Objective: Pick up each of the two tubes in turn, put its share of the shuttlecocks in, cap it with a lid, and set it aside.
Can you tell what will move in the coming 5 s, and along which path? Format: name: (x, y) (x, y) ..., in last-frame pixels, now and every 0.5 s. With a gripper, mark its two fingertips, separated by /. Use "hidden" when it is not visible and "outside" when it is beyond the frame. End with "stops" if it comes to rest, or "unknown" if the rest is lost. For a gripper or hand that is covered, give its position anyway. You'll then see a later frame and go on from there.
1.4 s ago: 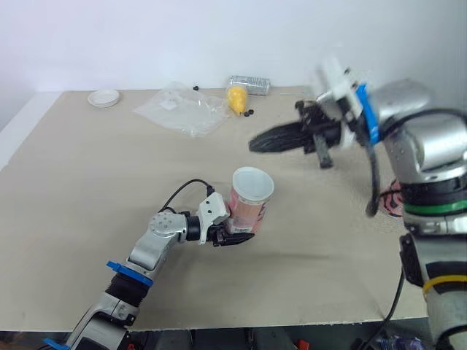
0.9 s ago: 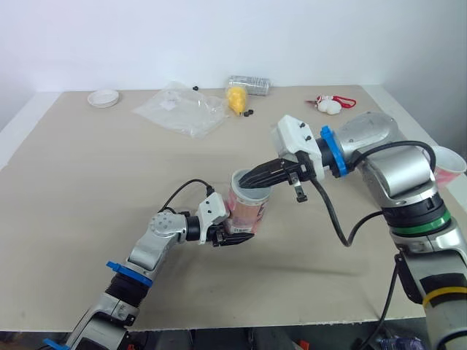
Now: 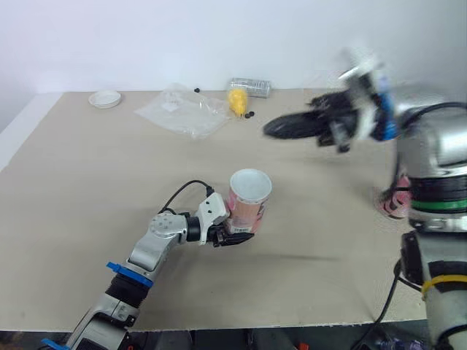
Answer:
pink patterned shuttlecock tube: (247, 203) (243, 205) (238, 205) (233, 205) (228, 206) (224, 205) (221, 205) (277, 176) (312, 176) (347, 177) (359, 178)
left gripper: (255, 235)/(247, 206) (249, 237)/(241, 206) (238, 238)/(228, 207) (226, 238)/(214, 209) (214, 239)/(201, 210) (210, 240)/(196, 211) (208, 241)/(193, 211) (212, 240)/(198, 210) (217, 244)/(206, 212) (223, 248)/(214, 215) (225, 251)/(218, 217)
right gripper: (263, 131)/(264, 128) (275, 210)/(279, 183) (262, 229)/(267, 197) (243, 233)/(248, 201) (224, 237)/(229, 206) (215, 236)/(220, 206) (207, 235)/(215, 205) (247, 201)/(267, 179) (279, 195)/(303, 181) (311, 189)/(339, 183) (322, 191)/(354, 187)

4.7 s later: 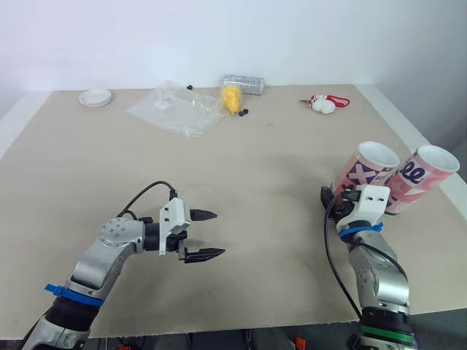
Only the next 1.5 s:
pink patterned shuttlecock tube: (361, 177) (358, 179) (353, 179) (350, 179)
right gripper: (323, 187)/(354, 184) (322, 194)/(353, 189) (319, 204)/(351, 198) (315, 211)/(348, 207)

